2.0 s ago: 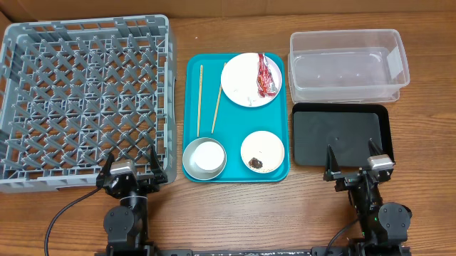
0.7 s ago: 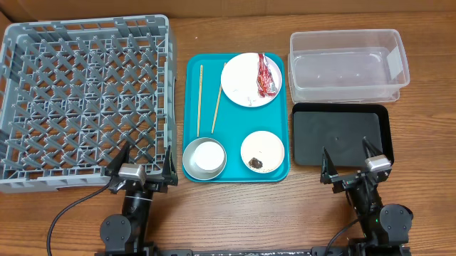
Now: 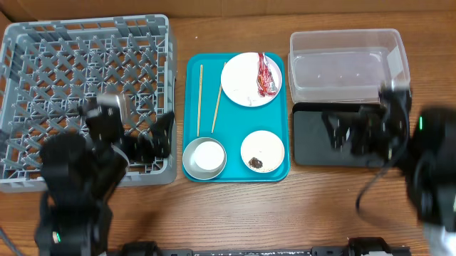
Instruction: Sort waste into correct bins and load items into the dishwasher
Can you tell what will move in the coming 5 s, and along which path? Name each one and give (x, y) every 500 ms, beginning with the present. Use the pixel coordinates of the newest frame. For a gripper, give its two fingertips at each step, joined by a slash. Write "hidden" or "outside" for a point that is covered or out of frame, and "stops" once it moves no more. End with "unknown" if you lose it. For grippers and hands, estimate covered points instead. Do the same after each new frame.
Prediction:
crumpled white napkin: (244, 77) (244, 77) (244, 77) (244, 77) (269, 75) (311, 71) hidden (311, 73) stops
red wrapper: (266, 76) (266, 76) (266, 76) hidden hidden (264, 77) (264, 77) (264, 77) hidden (298, 44) hidden
robot's left gripper: (129, 105)/(171, 112) (159, 106)/(192, 111) (150, 92)/(187, 101) (154, 100)/(189, 109) (154, 99)/(189, 109) (154, 100)/(190, 110) (155, 100)/(190, 109) (155, 97)/(189, 102) (158, 108)/(191, 110) (158, 109)/(191, 110) (156, 98)/(190, 101)
robot's right gripper: (323, 111)/(359, 107) (272, 73)/(301, 74) (237, 71)/(264, 68) (246, 87)/(250, 86) (248, 55)/(252, 54) (325, 55)/(329, 56) (279, 59)/(297, 59) (247, 68)/(265, 64) (262, 85)/(262, 85) (279, 60)/(279, 60) (330, 64)/(334, 65)

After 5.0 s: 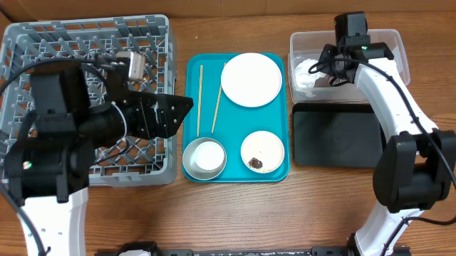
white cup: (209, 156) (209, 156) (209, 156) (212, 156) (217, 147) (216, 124) (214, 101) (212, 97) (213, 97) (158, 111) (84, 129)
robot's left gripper: (156, 98)/(190, 101) (122, 108)/(165, 107) (124, 111)/(166, 108) (124, 113)/(166, 109) (145, 103)/(178, 93) (183, 91)/(190, 87) (210, 99)/(208, 98) (210, 100)/(207, 99) (209, 101)/(208, 101) (154, 113)/(168, 103) (68, 141)/(91, 121)
robot's right gripper: (330, 64)/(334, 65) (296, 85)/(318, 87) (227, 142)/(242, 137) (226, 155)/(228, 154) (237, 126)/(237, 126) (232, 97)/(232, 97) (227, 91)/(227, 91) (226, 85)/(226, 85) (226, 86)/(227, 84) (238, 89)/(248, 81) (248, 110)/(264, 104)

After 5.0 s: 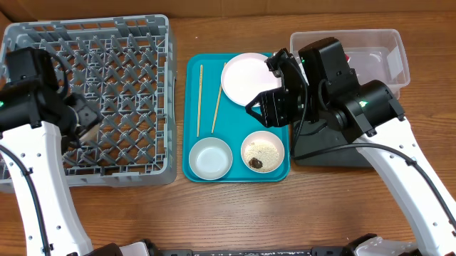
white cup: (84, 129) (80, 133) (86, 142) stops
small pink bowl: (262, 151) (262, 151) (262, 151) (262, 151) (262, 151) (266, 151) (273, 141) (303, 124) (323, 126) (325, 121) (324, 120)
brown food scrap: (255, 164) (255, 164) (255, 164) (255, 164) (255, 164) (259, 161) (265, 150) (301, 130) hidden (341, 139) (342, 139)
white rice: (261, 155) (261, 155) (261, 155) (261, 155) (261, 155) (266, 154) (273, 145) (309, 131) (336, 149) (333, 147) (333, 146)
robot's left gripper: (68, 141)/(91, 121) (70, 143)/(87, 124) (75, 153)/(100, 125) (84, 107)/(116, 87) (101, 114)/(147, 108) (102, 113)/(148, 107) (104, 111)/(149, 104) stops
robot's right gripper: (248, 110)/(264, 104) (250, 110)/(266, 105) (251, 114)/(267, 108) (254, 116)/(269, 115) (240, 149)/(251, 148) (247, 154)/(248, 154) (248, 136)/(248, 136) (287, 115)/(287, 115) (320, 118)/(320, 118) (323, 112)/(323, 112) (323, 111)/(323, 111)

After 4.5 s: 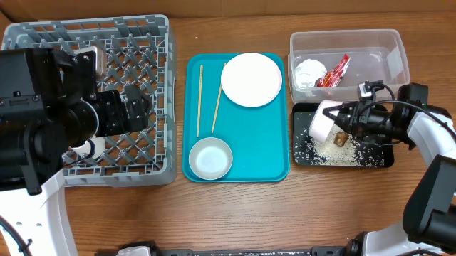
small pink bowl: (325, 121) (324, 120) (323, 120) (313, 124) (289, 134) (266, 144) (261, 145) (261, 144) (259, 143) stops
wooden chopstick: (219, 98) (219, 98) (219, 98) (219, 98) (219, 98) (219, 98) (219, 98) (219, 98) (218, 98) (208, 90) (179, 72)
robot's left gripper: (105, 109)/(150, 102) (106, 109)/(150, 102) (106, 108)/(150, 101) (106, 108)/(150, 101) (106, 108)/(150, 101) (106, 108)/(150, 101) (120, 102)/(161, 96) (188, 95)/(215, 95) (205, 112)/(221, 113) (211, 113)/(211, 113) (178, 75)/(178, 75)
robot's right gripper: (323, 112)/(323, 112) (323, 111)/(323, 111) (321, 111)/(321, 111) (318, 111)/(318, 111) (304, 116)/(304, 116) (245, 149)/(245, 149) (245, 143)/(261, 137) (281, 107)/(306, 107) (281, 110)/(307, 110) stops

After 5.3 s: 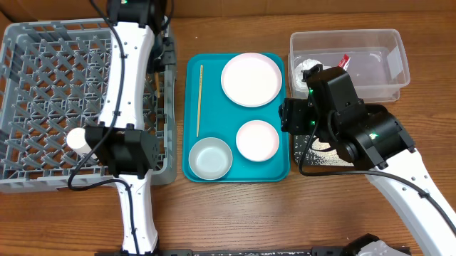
wooden chopstick: (156, 61) (155, 71) (155, 78) hidden hidden hidden hidden hidden hidden hidden hidden
wooden chopstick: (199, 101) (199, 101) (199, 101) (199, 101) (199, 101) (199, 101) (199, 101) (200, 102) (191, 97) (167, 90) (153, 97)
robot's left gripper: (154, 72)/(154, 72) (151, 91)/(152, 91) (153, 96)/(155, 96) (156, 95)/(160, 94) (169, 81)/(204, 84) (177, 95)/(205, 94) (194, 109)/(208, 110) (199, 107)/(203, 107) (198, 104)/(198, 104) (153, 86)/(154, 86) (151, 100)/(153, 100)

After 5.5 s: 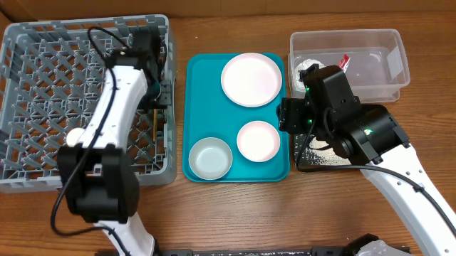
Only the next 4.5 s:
small pink bowl: (258, 142) (258, 142) (258, 142) (249, 137) (202, 112) (163, 97) (135, 97) (107, 97) stops
robot's left gripper: (150, 103)/(161, 103) (170, 97)/(189, 97) (229, 122)/(247, 127) (236, 139)/(237, 139) (200, 97)/(200, 97) (117, 92)/(118, 92) (81, 90)/(81, 90) (89, 103)/(90, 103) (88, 99)/(88, 99) (94, 99)/(94, 99)

